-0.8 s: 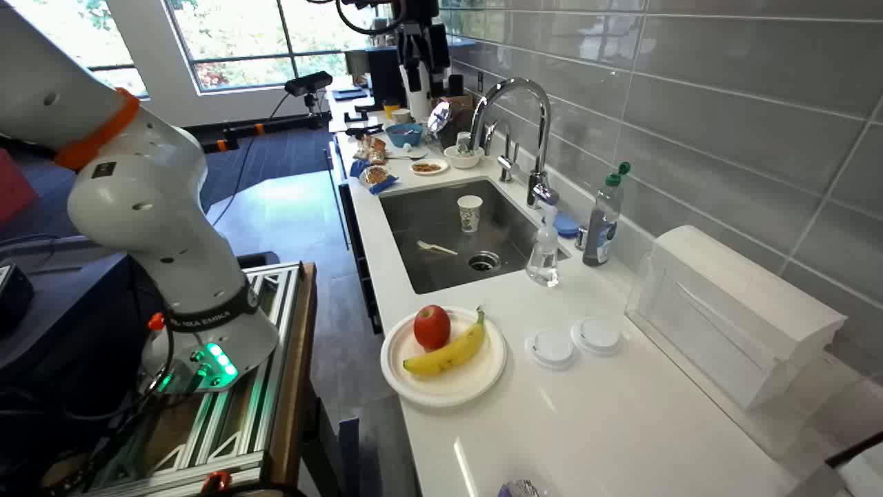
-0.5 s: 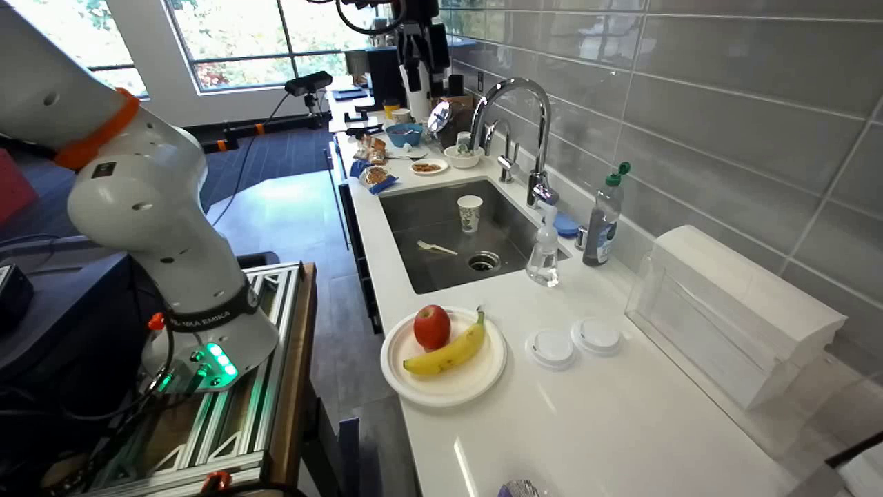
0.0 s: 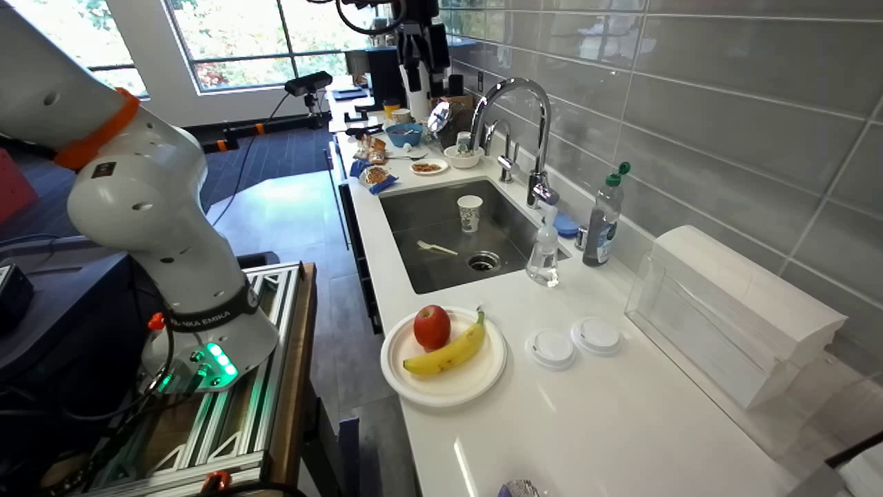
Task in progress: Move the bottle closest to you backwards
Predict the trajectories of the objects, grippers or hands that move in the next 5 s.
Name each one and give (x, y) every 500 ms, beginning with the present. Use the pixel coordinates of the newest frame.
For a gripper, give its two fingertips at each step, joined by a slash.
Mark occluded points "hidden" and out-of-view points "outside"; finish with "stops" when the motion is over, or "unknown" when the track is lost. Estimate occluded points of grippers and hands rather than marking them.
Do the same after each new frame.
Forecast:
gripper: (438, 97)/(417, 92) (442, 96)/(431, 90) (474, 101)/(476, 91) (505, 136)/(521, 125) (511, 148)/(530, 136) (521, 160)/(541, 147) (530, 189)/(551, 176) (530, 196)/(554, 183) (541, 208)/(564, 192) (545, 216)/(558, 207) (547, 216)/(555, 210)

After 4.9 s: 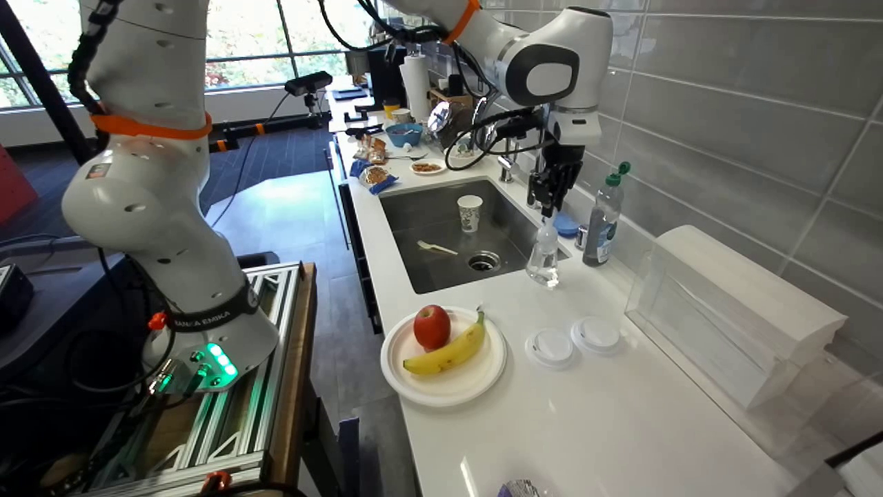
clear soap pump bottle: (544, 250) (556, 230) (572, 224) (586, 221) (589, 224) (596, 227) (603, 232) (611, 237) (618, 241) stops
gripper: (547, 216)/(555, 211) (560, 194)/(565, 187) (589, 179)/(590, 174) (592, 183)/(592, 177) (596, 186)/(593, 180) (607, 188)/(602, 183) (616, 197)/(610, 190) (624, 201)/(616, 194) (633, 203)/(624, 197) (633, 209)/(624, 203) (658, 197)/(633, 180)

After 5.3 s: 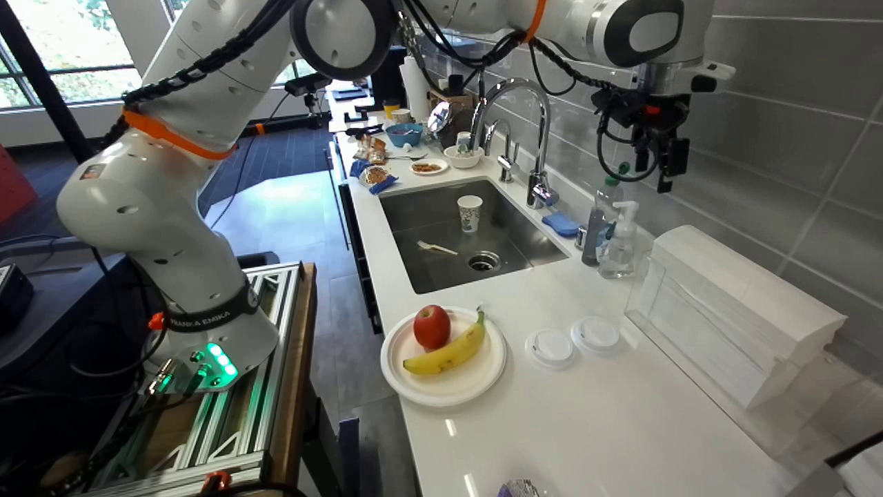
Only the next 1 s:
gripper: (664, 192)/(642, 173) (633, 156)/(625, 141) (590, 122)/(588, 109)

